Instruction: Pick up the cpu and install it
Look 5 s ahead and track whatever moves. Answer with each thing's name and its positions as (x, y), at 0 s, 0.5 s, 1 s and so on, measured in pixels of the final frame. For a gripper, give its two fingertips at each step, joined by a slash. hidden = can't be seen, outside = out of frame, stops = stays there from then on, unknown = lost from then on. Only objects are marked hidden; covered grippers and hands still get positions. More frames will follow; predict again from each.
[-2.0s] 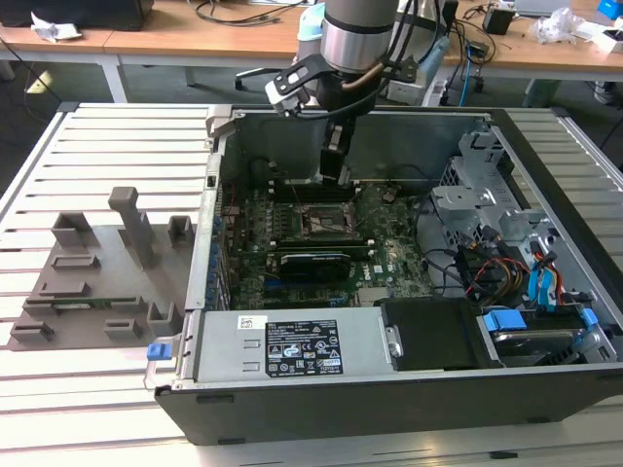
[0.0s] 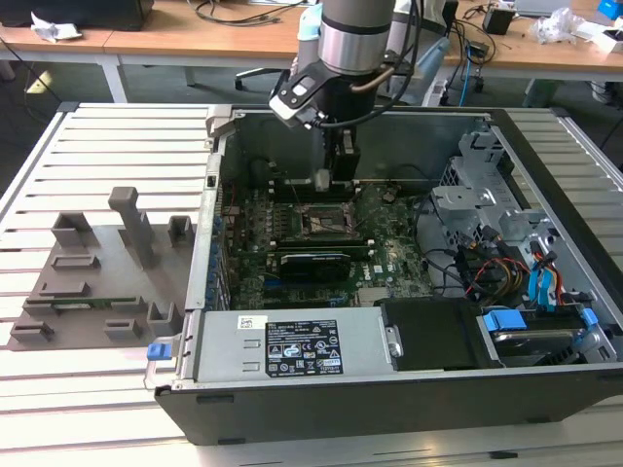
square silver CPU chip: (331, 180) (330, 183) (329, 186) (328, 189) (328, 192) (327, 197) (327, 199) (327, 202) (327, 204) stops
gripper: (331, 204)/(328, 184) (330, 206)/(327, 186) (330, 208)/(326, 187) (329, 211)/(326, 191) (329, 215)/(326, 194) (328, 218)/(325, 198) (328, 221)/(325, 201) (328, 224)/(325, 203) (328, 226)/(325, 206) stops

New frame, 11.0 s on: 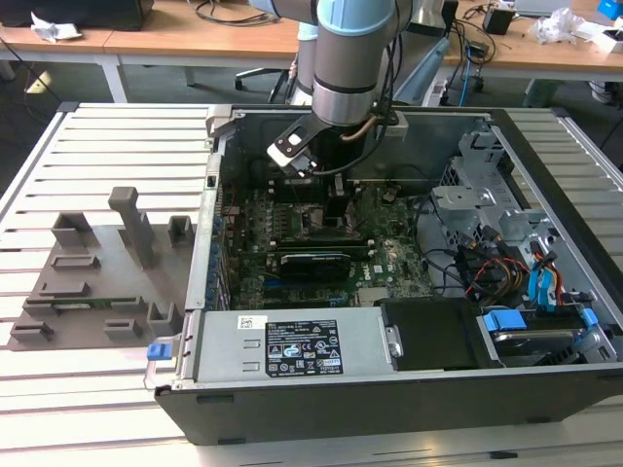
gripper: (326, 234)/(323, 211) (325, 228)/(324, 221) (323, 226)/(323, 226) (326, 227)/(326, 227) (329, 222)/(329, 221) (331, 214)/(331, 214) (331, 210)/(331, 209) (332, 205)/(332, 205) (333, 198)/(333, 198) (334, 194)/(334, 193) (334, 190)/(334, 190)

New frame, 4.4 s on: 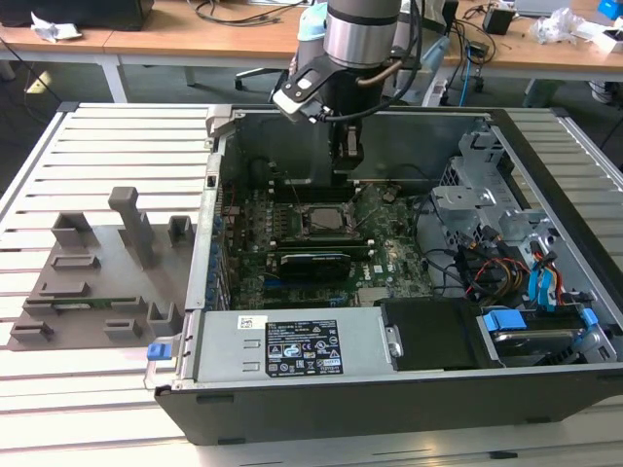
gripper: (334, 194)/(334, 194) (334, 191)/(334, 190) (335, 187)/(335, 187) (336, 182)/(336, 182) (336, 180)/(336, 180) (336, 180)/(336, 180) (336, 180)/(336, 180) (339, 180)/(339, 180) (345, 180)/(345, 180) (352, 180)/(352, 179) (361, 180)/(361, 179)

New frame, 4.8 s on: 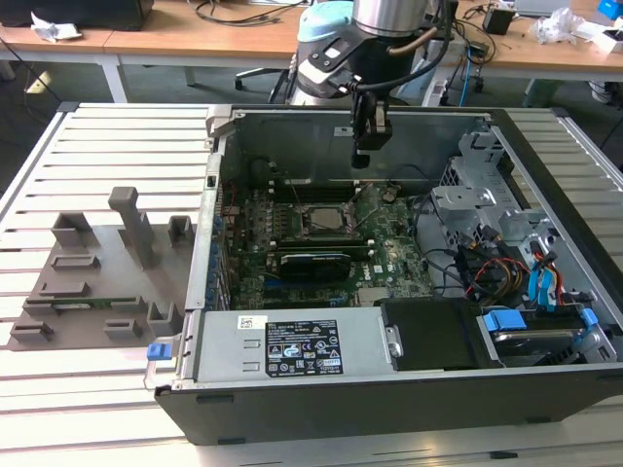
gripper: (356, 180)/(356, 179) (366, 179)/(366, 179) (378, 179)/(378, 179) (386, 179)/(385, 179) (394, 179)/(394, 178) (401, 179)/(401, 178) (402, 183)/(402, 182) (401, 187)/(401, 187) (397, 198)/(397, 198) (393, 203)/(393, 202) (382, 207)/(382, 207)

